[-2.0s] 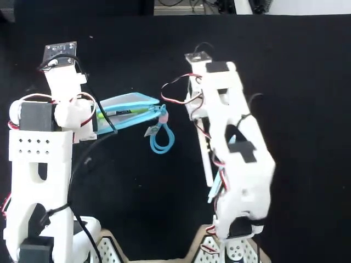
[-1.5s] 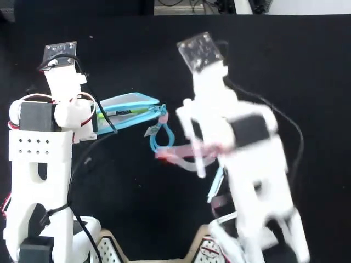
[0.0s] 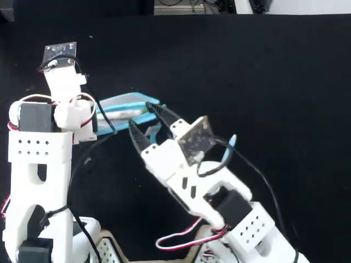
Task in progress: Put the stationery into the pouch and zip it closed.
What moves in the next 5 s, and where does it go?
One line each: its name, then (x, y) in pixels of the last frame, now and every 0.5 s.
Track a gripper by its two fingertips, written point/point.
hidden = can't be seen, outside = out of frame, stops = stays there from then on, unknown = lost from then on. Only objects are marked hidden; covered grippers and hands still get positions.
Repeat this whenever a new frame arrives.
light blue pen: (222, 169) (222, 169) (222, 169) (222, 169) (221, 165) (220, 162) (219, 158) (219, 158) (218, 160) (223, 157) (195, 134)
right gripper: (129, 120)/(146, 102) (180, 94)/(189, 87) (226, 135)/(237, 122) (226, 146)/(246, 141) (220, 141)/(236, 138) (214, 137)/(226, 134) (208, 133)/(217, 130) (206, 130)/(215, 127) (204, 131)/(213, 127) (209, 125)/(218, 122) (184, 107)/(195, 101)

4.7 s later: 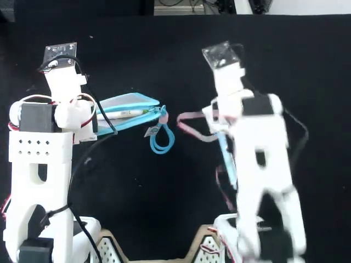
light blue pen: (227, 154) (173, 121) (126, 107) (124, 110) (129, 116) (130, 121) (125, 122) stops
right gripper: (213, 122)/(222, 118) (164, 96)/(177, 89) (124, 84)/(135, 75) (121, 87)/(132, 79) (132, 97)/(143, 89) (136, 118)/(148, 107) (135, 131)/(153, 115) (154, 129)/(173, 118) (153, 126)/(173, 109) (152, 127)/(171, 109) (150, 130)/(167, 116)

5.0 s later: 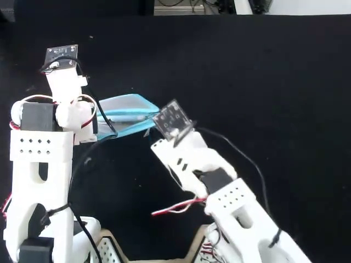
right gripper: (150, 130)/(167, 116) (149, 130)/(162, 118) (152, 129)/(161, 117) (152, 127)/(168, 107) (151, 127)/(167, 108) (150, 128)/(167, 111) (157, 123)/(165, 113) (160, 118)/(167, 110) (158, 120)/(168, 109) (152, 129)/(170, 113) (154, 125)/(178, 107)

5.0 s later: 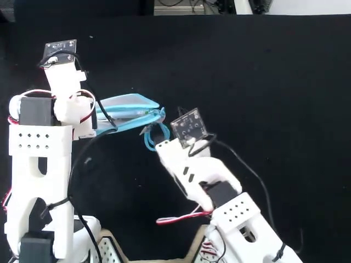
mesh pouch with blue zipper: (126, 114) (126, 113) (125, 113) (117, 116) (117, 116) (117, 116) (116, 118) (115, 120) (114, 122) (106, 105) (100, 102)
white pen: (120, 115) (120, 115) (120, 114) (112, 118) (112, 118) (112, 118) (112, 120) (111, 122) (111, 124) (102, 110) hidden
light blue pen: (123, 118) (123, 117) (123, 117) (115, 120) (115, 120) (115, 120) (115, 121) (115, 121) (115, 122) (110, 105) hidden
left gripper: (92, 119)/(94, 114) (92, 120)/(94, 115) (92, 120)/(94, 115) (82, 121)/(84, 116) (82, 121)/(84, 116) (82, 121)/(84, 116) (69, 113)/(79, 108) (55, 104)/(74, 100) (41, 96)/(69, 92) (52, 131)/(83, 134) (56, 105)/(86, 106)
right gripper: (154, 125)/(178, 107) (155, 122)/(182, 100) (155, 117)/(182, 97) (163, 117)/(189, 98) (154, 119)/(179, 96) (155, 121)/(165, 110) (156, 118)/(165, 108) (157, 114)/(165, 106) (159, 111)/(166, 104) (150, 96)/(158, 90) (139, 119)/(148, 112)

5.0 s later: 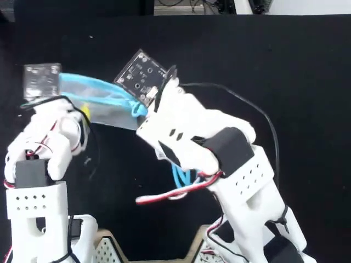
mesh pouch with blue zipper: (100, 102) (106, 102) (100, 107) (104, 107) (108, 104) (106, 105) (107, 105) (108, 102) (116, 103) (139, 113) (137, 108)
left gripper: (56, 105)/(86, 106) (60, 100)/(92, 97) (93, 135)/(125, 139) (103, 135)/(136, 141) (83, 134)/(117, 135) (80, 135)/(113, 136) (105, 126)/(137, 137) (103, 121)/(130, 129) (104, 126)/(118, 130) (97, 126)/(111, 130) (83, 138)/(114, 144)
right gripper: (139, 119)/(148, 112) (128, 135)/(136, 129) (123, 126)/(131, 121) (129, 121)/(137, 116) (128, 120)/(136, 114) (125, 116)/(132, 111) (127, 119)/(135, 113) (132, 127)/(140, 122) (131, 128)/(139, 122) (132, 129)/(140, 124) (131, 126)/(139, 121)

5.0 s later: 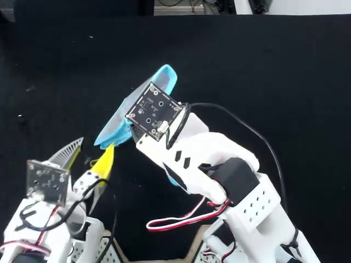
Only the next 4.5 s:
mesh pouch with blue zipper: (137, 108) (137, 107) (135, 107) (133, 107) (132, 107) (133, 107) (135, 107) (134, 108) (104, 98) (79, 93)
left gripper: (83, 138)/(114, 144) (117, 136)/(144, 148) (115, 135)/(134, 144) (113, 135)/(123, 140) (111, 135)/(117, 137) (110, 135)/(117, 137) (113, 135)/(120, 137) (112, 136)/(118, 138) (86, 120)/(95, 119) (69, 81)/(76, 80)
right gripper: (131, 126)/(139, 121) (131, 125)/(138, 119) (143, 118)/(150, 112) (155, 111)/(162, 105) (170, 98)/(178, 93) (191, 80)/(198, 74) (201, 72)/(208, 66) (188, 92)/(196, 85) (193, 108)/(212, 97) (222, 134)/(241, 127)

